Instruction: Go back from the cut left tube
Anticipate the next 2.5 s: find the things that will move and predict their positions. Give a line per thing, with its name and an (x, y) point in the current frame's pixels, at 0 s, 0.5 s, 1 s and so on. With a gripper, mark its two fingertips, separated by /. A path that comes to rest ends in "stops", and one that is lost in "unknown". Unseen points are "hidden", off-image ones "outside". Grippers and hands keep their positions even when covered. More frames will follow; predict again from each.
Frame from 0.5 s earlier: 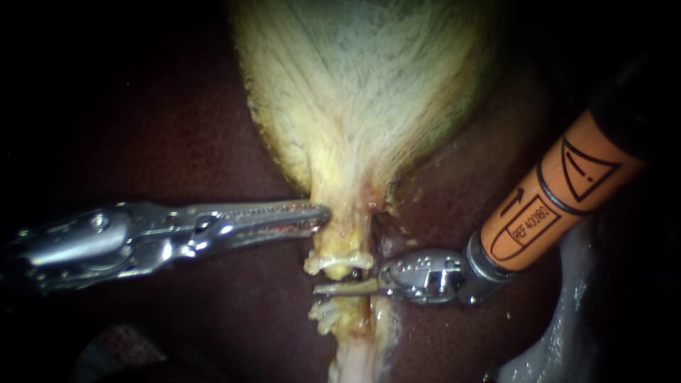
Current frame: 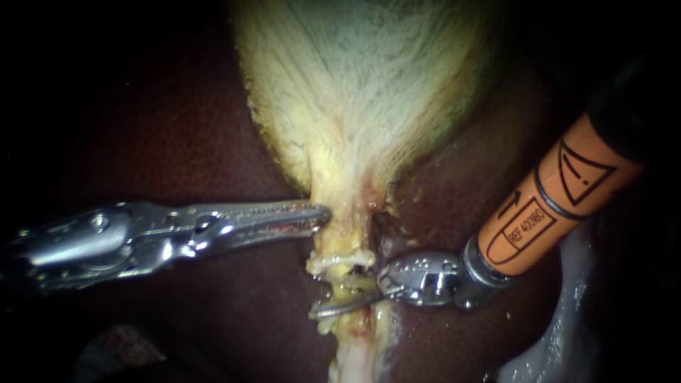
left gripper: (329, 210)/(329, 217) (330, 211)/(330, 218) (330, 209)/(330, 216) (336, 205)/(336, 213) (343, 202)/(342, 210) (347, 200)/(346, 209)
right gripper: (318, 277)/(310, 315) (319, 277)/(319, 322) (399, 260)/(415, 311) (419, 239)/(435, 293) (439, 219)/(454, 275) (451, 206)/(466, 264)

